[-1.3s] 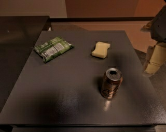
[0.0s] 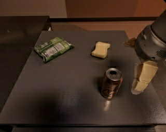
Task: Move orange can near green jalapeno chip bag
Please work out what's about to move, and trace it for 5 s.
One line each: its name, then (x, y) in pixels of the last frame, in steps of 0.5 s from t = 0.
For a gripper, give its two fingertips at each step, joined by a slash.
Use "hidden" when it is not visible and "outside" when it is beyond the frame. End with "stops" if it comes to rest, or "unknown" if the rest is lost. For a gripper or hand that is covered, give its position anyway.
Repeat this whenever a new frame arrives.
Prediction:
orange soda can: (112, 83) (112, 83) (112, 83) (109, 84) (103, 82) (93, 76) (82, 68) (79, 60) (78, 57) (75, 56) (72, 54)
robot gripper: (135, 93)/(123, 45) (128, 101)/(115, 53) (118, 102)/(106, 63) (107, 93)/(101, 71) (101, 89)/(96, 71) (89, 82)/(85, 64) (77, 73)/(76, 56) (73, 64)/(74, 49) (72, 61)/(73, 47) (69, 59)/(70, 45) (66, 56)/(67, 43)

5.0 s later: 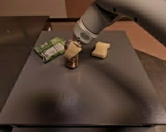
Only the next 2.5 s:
orange soda can: (72, 54) (69, 50) (68, 47) stops
robot gripper: (66, 56)/(67, 43) (63, 52)/(65, 39) (61, 48)/(64, 36) (62, 48)/(64, 37) stops

